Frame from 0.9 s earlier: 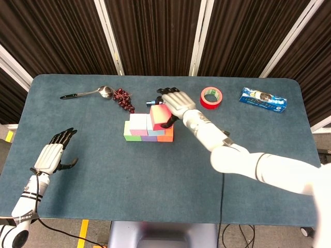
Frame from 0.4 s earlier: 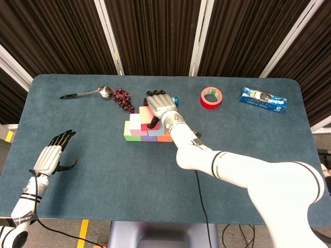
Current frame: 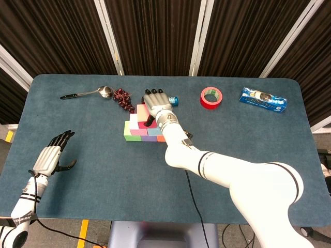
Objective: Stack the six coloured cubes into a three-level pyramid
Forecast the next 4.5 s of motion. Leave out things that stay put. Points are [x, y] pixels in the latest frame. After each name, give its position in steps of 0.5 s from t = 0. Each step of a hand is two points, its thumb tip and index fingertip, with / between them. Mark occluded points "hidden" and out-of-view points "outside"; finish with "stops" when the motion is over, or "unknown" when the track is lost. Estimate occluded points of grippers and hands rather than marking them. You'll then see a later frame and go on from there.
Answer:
right robot hand: [145, 125]/[143, 102] [142, 125]/[140, 102] [142, 126]/[140, 102] [143, 126]/[140, 102] [144, 126]/[141, 101] [145, 127]/[142, 101] [145, 126]/[143, 101] [145, 126]/[143, 101] [146, 128]/[143, 98] [156, 125]/[155, 91]

